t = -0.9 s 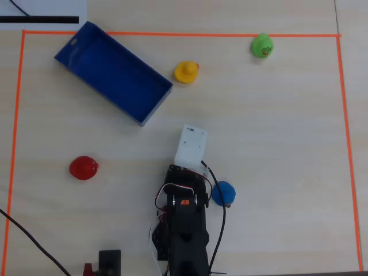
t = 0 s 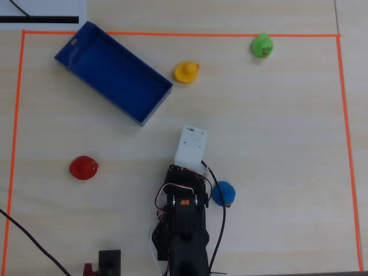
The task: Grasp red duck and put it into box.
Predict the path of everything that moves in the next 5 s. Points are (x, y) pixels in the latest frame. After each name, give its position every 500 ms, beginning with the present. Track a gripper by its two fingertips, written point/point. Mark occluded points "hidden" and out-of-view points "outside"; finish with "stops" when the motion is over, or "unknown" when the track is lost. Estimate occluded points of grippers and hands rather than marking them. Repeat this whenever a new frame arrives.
gripper: (183, 170)/(181, 170) (183, 170)/(181, 170) (183, 170)/(181, 170) (183, 171)/(182, 170) (166, 158)/(140, 155) (114, 167)/(74, 166) (100, 169)/(63, 167) (103, 163)/(68, 160) (108, 166)/(74, 163) (106, 170)/(81, 167) (102, 170)/(79, 166)

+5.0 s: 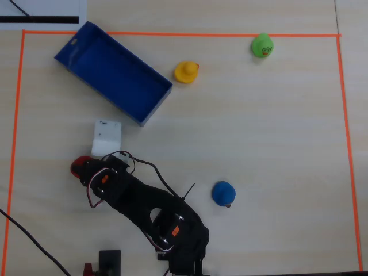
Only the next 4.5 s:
red duck: (85, 167) (88, 168) (95, 132) (102, 95) (108, 74) (114, 77) (120, 80) stops
gripper: (102, 170)/(79, 166) (97, 165)/(92, 164) (106, 113)/(101, 111) (106, 81)/(102, 79) (115, 69)/(111, 68) (137, 70)/(117, 62) (161, 104)/(154, 102) (172, 152)/(172, 152) (177, 170)/(177, 170) (177, 170)/(174, 169)

